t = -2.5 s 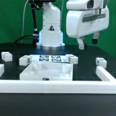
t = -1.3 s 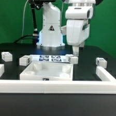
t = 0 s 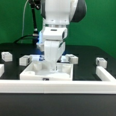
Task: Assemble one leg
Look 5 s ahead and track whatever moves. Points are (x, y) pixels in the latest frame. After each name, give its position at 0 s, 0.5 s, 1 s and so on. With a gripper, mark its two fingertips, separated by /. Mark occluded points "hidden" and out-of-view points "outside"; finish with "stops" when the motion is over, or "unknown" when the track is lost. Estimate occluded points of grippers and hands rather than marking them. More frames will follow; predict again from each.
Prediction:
white square tabletop: (49, 72) (48, 72) (46, 72) (49, 72) (55, 72) (67, 73) (78, 74) stops
gripper: (54, 70)/(57, 65) (56, 69)/(57, 67) (56, 68)/(56, 68) (56, 68)/(56, 68) (60, 68)/(60, 68) (67, 69)/(67, 68) (79, 70)/(79, 69) (80, 71)/(79, 69) (81, 73)/(78, 67) (84, 65)/(82, 60) (89, 57)/(88, 54)

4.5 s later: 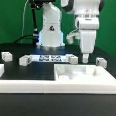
gripper: (84, 65)/(82, 60) (89, 57)/(88, 54) (87, 58)/(93, 55) (93, 60)/(105, 58) (95, 59)/(111, 57) (96, 59)/(111, 58) (96, 58)/(111, 58) (95, 59)/(110, 59) (97, 61)/(112, 60) (96, 63)/(111, 63) (97, 64)/(110, 64)

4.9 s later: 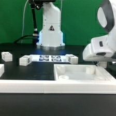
white table leg with tags: (101, 63) (100, 62) (99, 60) (98, 56) (97, 51) (96, 47) (95, 48) (95, 48) (96, 49) (97, 49) (97, 53)
gripper: (96, 64)/(111, 64) (100, 64)/(106, 64) (98, 59)/(104, 59) (96, 50)/(103, 49) (96, 50)/(103, 49) (94, 43)/(101, 42) (93, 43)/(101, 42) (92, 42)/(100, 41) (92, 43)/(100, 43) (94, 41)/(102, 40) (94, 44)/(102, 44)

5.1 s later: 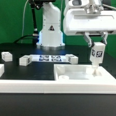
white square tabletop: (78, 74) (78, 74) (78, 74) (78, 74) (77, 73) (75, 73) stops
white table leg with tags: (97, 54) (98, 55) (102, 60) (102, 63) (101, 65) (98, 67) stops
gripper: (94, 46)/(102, 46) (94, 47)/(103, 46) (97, 51)/(106, 51) (97, 53)/(106, 53) (96, 56)/(105, 56) (94, 59)/(102, 58) (90, 60)/(106, 59) (88, 58)/(107, 57) (88, 55)/(108, 53) (89, 58)/(108, 55) (91, 58)/(109, 55)

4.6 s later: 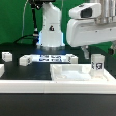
white square tabletop: (75, 73) (75, 73) (75, 73) (75, 73) (76, 73) (76, 73) (76, 73) (76, 73) (77, 73) (78, 73) (78, 73)
white table leg with tags: (97, 67) (98, 67) (99, 66) (99, 66) (99, 67) (100, 67) (100, 67) (100, 67) (100, 67) stops
gripper: (90, 58)/(109, 55) (93, 58)/(108, 56) (96, 58)/(105, 56) (96, 57)/(106, 57) (97, 57)/(107, 58) (92, 57)/(112, 58) (92, 59)/(114, 57) (95, 61)/(112, 59) (97, 61)/(110, 59) (100, 60)/(107, 59) (99, 60)/(108, 59)

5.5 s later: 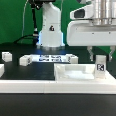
gripper: (96, 61)/(106, 61) (96, 60)/(105, 61) (97, 60)/(104, 61) (93, 60)/(111, 62) (93, 62)/(115, 62) (93, 62)/(115, 62) (97, 63)/(112, 62) (100, 63)/(109, 62) (97, 63)/(107, 63) (97, 62)/(105, 64) (97, 62)/(103, 64)

